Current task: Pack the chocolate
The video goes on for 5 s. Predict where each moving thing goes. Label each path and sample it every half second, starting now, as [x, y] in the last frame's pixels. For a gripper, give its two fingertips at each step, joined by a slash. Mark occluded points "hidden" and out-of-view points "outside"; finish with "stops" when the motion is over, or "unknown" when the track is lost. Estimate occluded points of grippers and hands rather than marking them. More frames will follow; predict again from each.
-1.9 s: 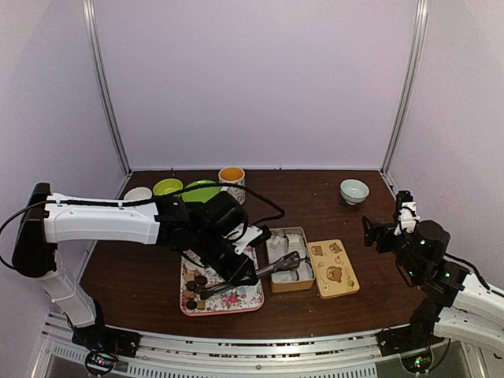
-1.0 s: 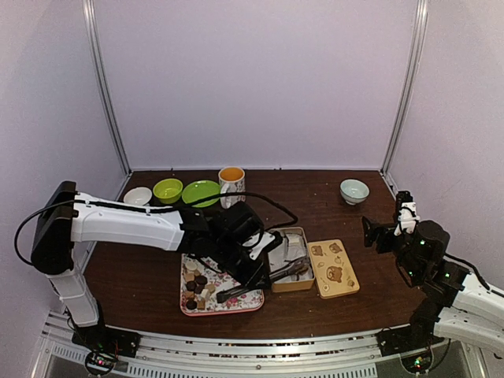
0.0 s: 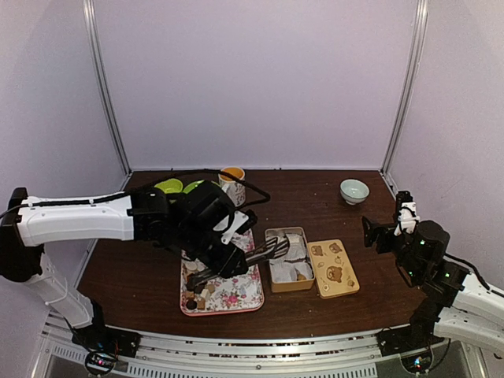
metal tongs: [241, 261] [195, 280] [169, 289] [165, 292] [167, 294] [169, 296] [169, 292] [184, 267] [222, 258] [243, 271] [246, 281]
white chocolate piece: [205, 294] [205, 294] [205, 294] [205, 294] [205, 294] [205, 294] [207, 290] [225, 256] [261, 241] [276, 256] [282, 271]
robot's left gripper: [235, 263]/[246, 271] [183, 283]/[195, 291] [160, 291]/[172, 299] [162, 293]/[174, 301] [163, 295]/[174, 302] [165, 299]/[176, 306] [166, 294]/[173, 300] [173, 269]/[180, 274] [229, 257]/[237, 260] [241, 278]/[249, 282] [243, 283]/[253, 288]

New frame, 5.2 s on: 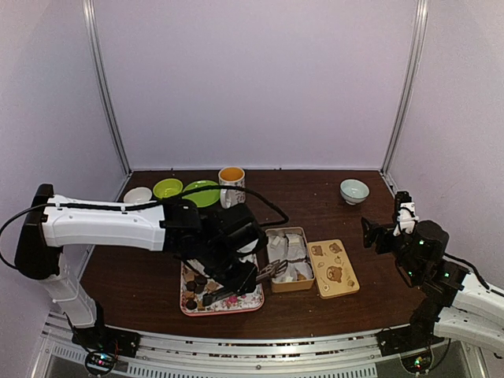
metal tongs: [247, 283] [237, 272] [198, 253] [212, 267] [223, 276] stops
robot's left gripper: [243, 284]/[254, 290] [233, 270]/[244, 276] [192, 254]/[204, 257] [206, 267]/[219, 271] [215, 278]/[229, 283] [216, 276]/[233, 281] [211, 262]/[235, 268] [246, 257]/[267, 262] [250, 257]/[270, 261] [247, 246]/[265, 251] [234, 236]/[253, 242]
robot's right gripper: [363, 219]/[392, 215] [363, 219]/[393, 215] [363, 218]/[393, 215] [363, 218]/[393, 215] [363, 218]/[393, 215] [363, 218]/[393, 215] [362, 220]/[392, 216] [357, 219]/[387, 218] [339, 239]/[357, 237] [321, 279]/[335, 275] [311, 284]/[318, 282]

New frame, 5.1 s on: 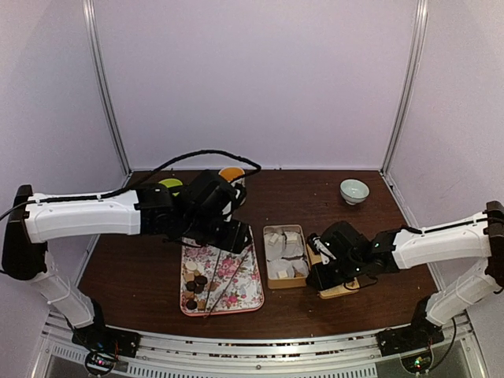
tan tin box with paper cups: [286, 256] [278, 246] stops
tan lid with bear pictures: [333, 268] [333, 268] [333, 268] [333, 268] [333, 268] [330, 267] [327, 264] [325, 262] [328, 264] [333, 266] [336, 258]
caramel-coloured chocolate piece: [298, 274] [288, 262] hidden hidden hidden hidden hidden hidden hidden hidden hidden
white chocolate piece: [283, 274] [273, 262] hidden hidden hidden hidden hidden hidden hidden hidden hidden
robot's left gripper: [231, 235]/[250, 240] [227, 240]/[245, 245] [278, 274]/[296, 279] [311, 282]/[330, 282] [312, 282]/[331, 278] [311, 282]/[328, 277] [309, 280]/[326, 276] stops
robot's right gripper: [307, 281]/[313, 280] [291, 262]/[300, 260] [322, 245]/[347, 242] [344, 258]/[371, 260] [338, 267]/[361, 271] [334, 272]/[351, 277] [340, 264]/[348, 269] [338, 260]/[345, 265] [338, 268]/[344, 272] [337, 279]/[341, 281] [344, 267]/[346, 268]

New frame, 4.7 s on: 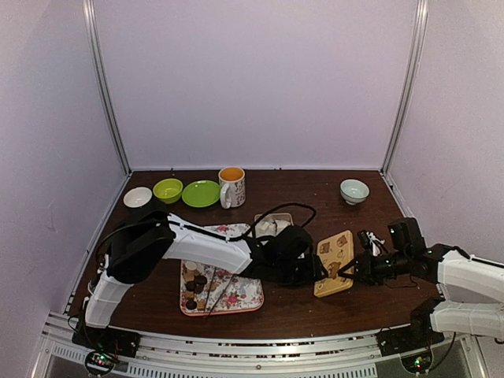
tan lid with bear pictures: [334, 264] [338, 254] [327, 233] [296, 223] [273, 220] [269, 226] [270, 234] [273, 234] [276, 237] stops
robot's left gripper: [312, 281]/[327, 276] [307, 259]/[324, 256] [277, 238]/[294, 235] [238, 216]/[256, 213] [233, 233]/[250, 231] [236, 243]/[251, 241] [243, 247]/[257, 246] [247, 250]/[260, 249] [255, 250]/[263, 249] [257, 249]/[265, 248] [259, 245]/[265, 244]
robot's right gripper: [338, 273]/[342, 275] [348, 260]/[349, 260] [343, 238]/[343, 239] [306, 224]/[307, 225] [281, 224]/[281, 225] [276, 229]/[277, 230] [281, 237]/[282, 238] [286, 238]/[288, 240] [292, 237]/[298, 240] [296, 237]/[310, 242] [294, 249]/[305, 253]

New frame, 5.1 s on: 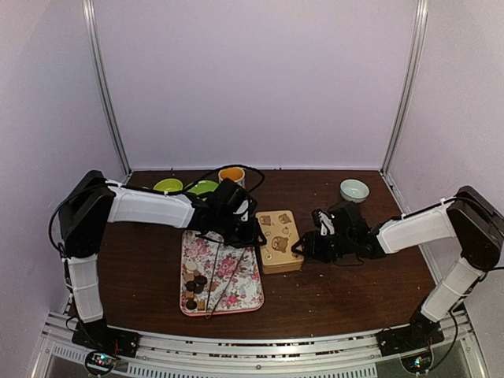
metal tongs: [224, 276] [224, 276] [224, 276] [224, 276] [223, 276] [220, 276] [216, 276] stops
tan tin box with paper cups: [279, 243] [279, 243] [279, 243] [279, 240] [279, 242] [279, 250] [281, 260] [281, 263] [280, 264] stops
tan lid with bear pictures: [279, 239] [279, 239] [279, 238] [279, 235] [279, 237] [279, 245] [281, 256] [281, 259] [280, 260] stops
floral tray with chocolates: [220, 269] [220, 269] [220, 269] [220, 269] [220, 270] [217, 271] [213, 272] stops
robot's left gripper: [259, 243]/[265, 242] [255, 239]/[262, 237] [255, 232]/[262, 231] [256, 229]/[262, 228] [256, 229]/[262, 228] [257, 231]/[263, 230] [266, 239]/[272, 238] [269, 241]/[275, 241] [270, 240]/[276, 240] [271, 241]/[277, 241] [273, 242]/[281, 242]
robot's right gripper: [293, 248]/[304, 251] [288, 229]/[300, 232] [285, 223]/[295, 226] [284, 215]/[299, 221] [270, 197]/[284, 200] [277, 215]/[285, 217] [291, 231]/[298, 233] [294, 233]/[298, 234] [295, 233]/[298, 234] [295, 236]/[299, 238] [305, 238]/[311, 241]

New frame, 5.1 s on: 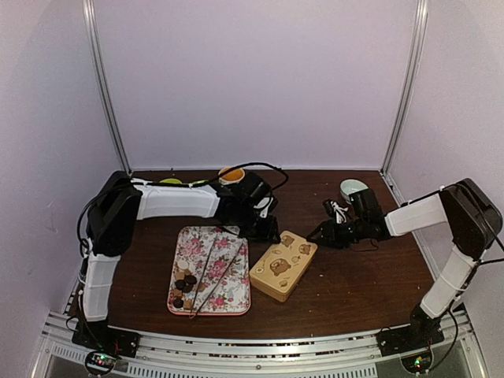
robot's left gripper: [270, 241]/[279, 241] [265, 225]/[273, 226] [263, 253]/[263, 253] [262, 250]/[262, 250] [255, 269]/[255, 269] [254, 267]/[254, 267] [260, 271]/[260, 271] [289, 274]/[290, 274] [294, 286]/[294, 286] [264, 251]/[267, 252] [168, 204]/[202, 211]
robot's right gripper: [308, 238]/[316, 240] [320, 220]/[328, 221] [320, 243]/[320, 243] [312, 241]/[312, 241] [309, 243]/[309, 243] [310, 243]/[310, 243] [302, 236]/[302, 236] [284, 230]/[284, 230] [286, 219]/[286, 219] [309, 198]/[309, 198] [350, 190]/[353, 189]

